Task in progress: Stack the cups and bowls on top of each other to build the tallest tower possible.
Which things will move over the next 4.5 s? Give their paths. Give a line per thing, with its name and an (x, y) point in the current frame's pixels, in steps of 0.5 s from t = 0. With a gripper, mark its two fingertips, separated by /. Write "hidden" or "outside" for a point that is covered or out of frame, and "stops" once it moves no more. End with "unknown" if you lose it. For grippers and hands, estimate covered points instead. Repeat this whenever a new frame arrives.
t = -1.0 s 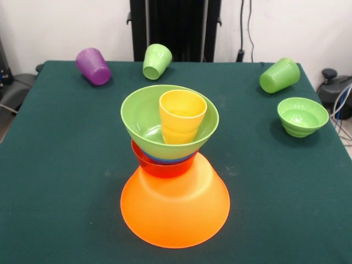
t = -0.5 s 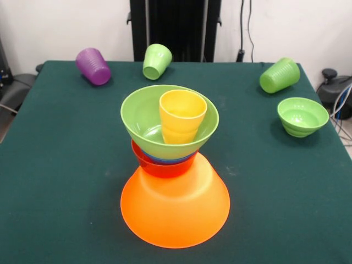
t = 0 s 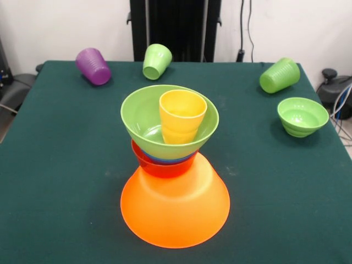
small pink bowl: hidden hidden (154, 0) (173, 2) (186, 14) (189, 33) (193, 41) (197, 36) (197, 4) hidden
gripper: outside outside outside (157, 2)/(157, 2) (172, 24)/(172, 24) (176, 45)/(176, 45) (177, 54)/(177, 54) (181, 45)/(181, 45) (180, 4)/(180, 4) outside

